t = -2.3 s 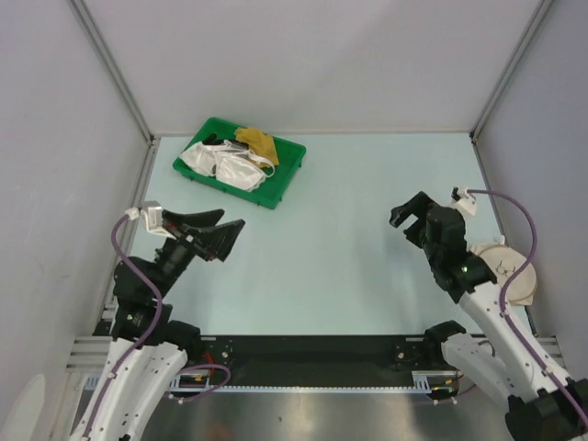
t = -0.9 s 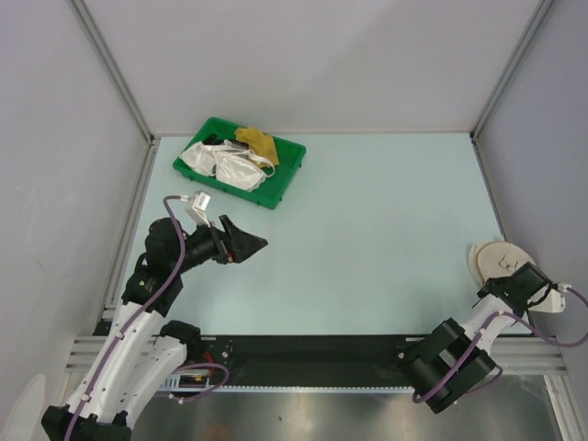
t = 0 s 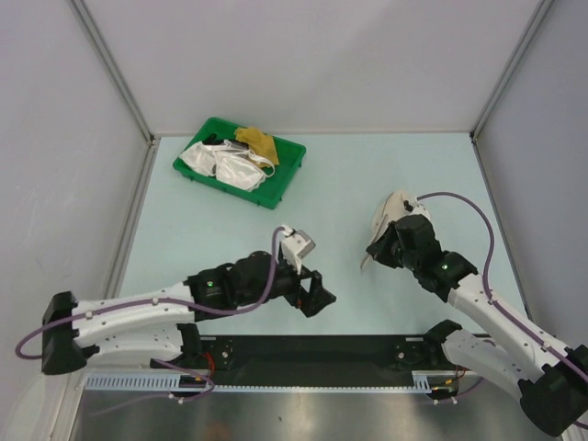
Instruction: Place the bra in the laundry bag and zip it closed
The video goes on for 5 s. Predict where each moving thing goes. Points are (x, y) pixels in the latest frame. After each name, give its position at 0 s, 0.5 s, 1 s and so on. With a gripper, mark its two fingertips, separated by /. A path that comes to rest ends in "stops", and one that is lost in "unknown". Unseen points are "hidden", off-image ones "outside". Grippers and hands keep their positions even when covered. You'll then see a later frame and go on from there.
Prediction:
beige mesh laundry bag: (390, 223) (377, 239) (371, 246) (372, 248) (370, 232) (368, 201) (370, 224) (370, 233) (370, 235) (368, 236) (364, 223)
robot's left gripper: (313, 274)/(335, 296) (332, 262)/(359, 279) (343, 251)/(343, 251) (342, 248)/(342, 248) (343, 248)/(343, 248) (322, 183)/(322, 183) (333, 203)/(333, 203) (332, 216)/(332, 216) stops
robot's right gripper: (369, 248)/(369, 248) (353, 252)/(353, 252) (370, 238)/(380, 248) (409, 245)/(421, 260) (399, 254)/(402, 256) (420, 196)/(420, 196) (413, 251)/(413, 252) (410, 228)/(421, 236) (405, 220)/(407, 221) (399, 219)/(405, 221) (398, 227)/(400, 228)

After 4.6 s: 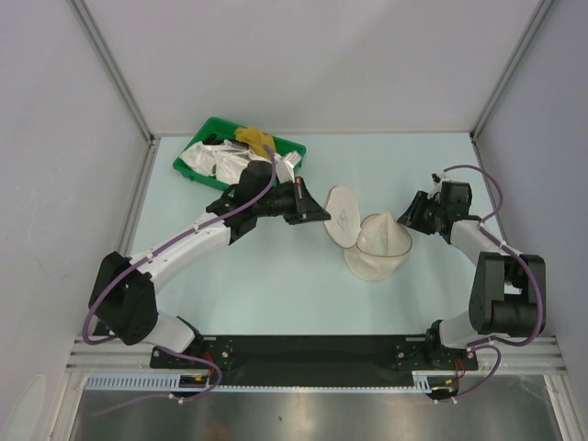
beige mesh laundry bag: (367, 236) (363, 218) (359, 201) (360, 218) (372, 217) (377, 242) (363, 249) stops
yellow bra: (258, 146) (258, 146) (258, 146) (258, 146) (258, 146) (258, 146) (258, 146) (258, 146) (258, 146) (260, 144) (274, 103)
robot's left gripper: (330, 217)/(330, 217) (330, 217)/(330, 217) (295, 185)/(295, 185) (317, 188)/(317, 188) (328, 189)/(328, 189) (324, 215)/(332, 211) (254, 151)/(276, 146) (254, 146)/(275, 142) (264, 149)/(273, 147) (268, 148)/(268, 148) (254, 82)/(254, 82)
robot's right gripper: (399, 220)/(406, 223) (398, 227)/(398, 227) (434, 190)/(434, 190) (406, 212)/(406, 212) (422, 213)/(422, 213) (429, 239)/(435, 243) (396, 211)/(420, 217) (386, 220)/(411, 225) (383, 221)/(407, 225) (382, 218)/(406, 223) (375, 218)/(399, 222)

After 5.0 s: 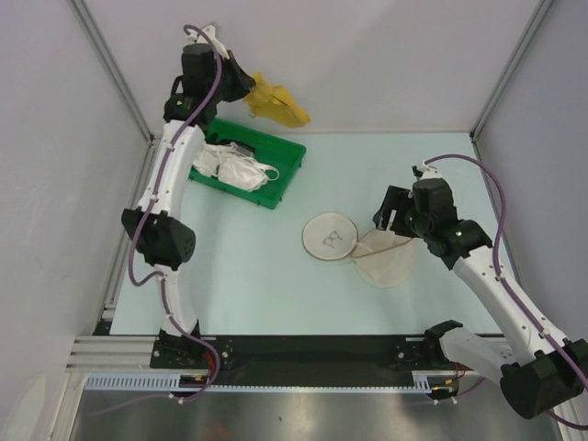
yellow bra: (275, 102) (248, 189) (235, 247) (258, 263) (269, 261) (271, 259) (273, 257) (274, 254) (275, 254) (275, 252) (277, 247)
robot's left gripper: (254, 82)/(254, 82) (259, 168)/(259, 168) (246, 228)/(246, 228) (257, 263)/(257, 263) (267, 250)/(267, 250) (261, 249)/(263, 249) (245, 247)/(263, 245) (235, 258)/(260, 246) (247, 264)/(268, 247) (258, 256)/(263, 252) (260, 242)/(260, 242)
robot's right gripper: (375, 218)/(399, 222) (326, 247)/(347, 246) (299, 276)/(319, 270) (296, 275)/(315, 271) (301, 267)/(321, 265) (281, 256)/(305, 254) (274, 248)/(296, 247) (278, 241)/(302, 240) (299, 247)/(322, 246) (302, 244)/(325, 244) (302, 254)/(323, 250)

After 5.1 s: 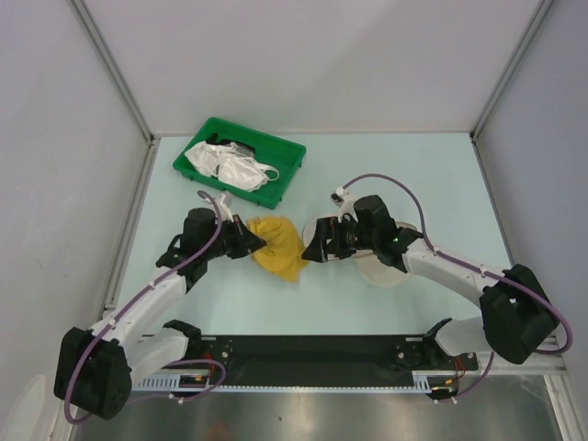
yellow bra: (277, 246) (299, 268) (321, 274) (382, 211) (395, 213) (394, 216) (394, 223) (384, 235) (374, 248) (366, 258) (366, 258)
robot's left gripper: (265, 243)/(265, 243) (291, 258)/(291, 258) (302, 265)/(309, 272) (299, 247)/(318, 246) (300, 256)/(320, 245) (317, 247)/(319, 245) (316, 217)/(316, 217) (328, 211)/(328, 211) (347, 215)/(347, 215) stops
robot's right gripper: (303, 256)/(322, 251) (305, 273)/(316, 262) (321, 271)/(321, 271) (390, 213)/(390, 213) (407, 215)/(407, 215) (407, 218)/(407, 218) (407, 223)/(407, 223) (379, 248)/(379, 248) (365, 261)/(370, 262) (370, 247)/(392, 255) (394, 271)/(400, 275)

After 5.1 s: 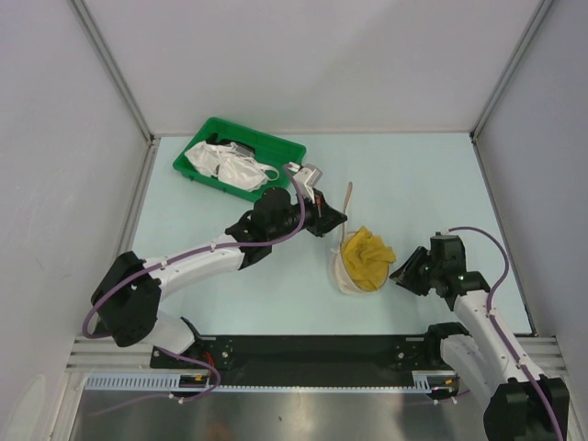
beige mesh laundry bag: (358, 253) (358, 253) (358, 253) (358, 253) (359, 251) (359, 239) (358, 235) (360, 240) (356, 238) (347, 230) (347, 238)
yellow bra: (367, 258) (367, 258) (367, 258) (367, 258) (369, 255) (372, 245) (370, 246) (373, 248) (366, 246) (355, 241) (356, 247)
robot's left gripper: (346, 217)/(346, 217) (346, 217)/(346, 217) (346, 217)/(346, 217) (346, 217)/(346, 217) (347, 216)/(347, 216) (339, 187)/(339, 187) (321, 194)/(321, 194) (316, 201)/(316, 201) (320, 206)/(320, 206) (307, 205)/(307, 205) (303, 191)/(303, 191)
robot's right gripper: (392, 276)/(397, 280) (390, 274)/(395, 278) (390, 274)/(394, 277) (388, 271)/(391, 274) (389, 274)/(389, 274) (404, 244)/(404, 244) (406, 246)/(406, 246) (405, 248)/(405, 248) (396, 238)/(396, 238) (398, 254)/(398, 254) (391, 240)/(391, 240)

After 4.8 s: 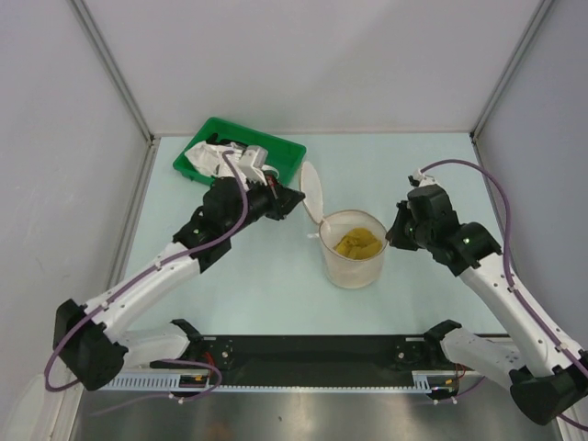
beige mesh laundry bag: (347, 234) (347, 245) (349, 248) (347, 252) (344, 252) (342, 250) (331, 256) (320, 253) (323, 250) (328, 253) (327, 255)
robot's left gripper: (303, 194)/(303, 194) (318, 215)/(318, 215) (355, 234)/(355, 234) (352, 234)/(370, 261) (310, 216)/(332, 224) (320, 233)/(337, 236) (316, 255)/(316, 255) (304, 253)/(304, 253) (308, 249)/(308, 249) (296, 255)/(308, 247) (300, 269)/(310, 273)
robot's right gripper: (389, 235)/(389, 235) (386, 242)/(386, 242) (379, 226)/(379, 226) (381, 218)/(381, 218) (365, 220)/(365, 220) (357, 210)/(357, 210) (346, 209)/(355, 213) (344, 256)/(361, 265) (322, 270)/(330, 281) (330, 262)/(330, 262) (331, 258)/(331, 258)

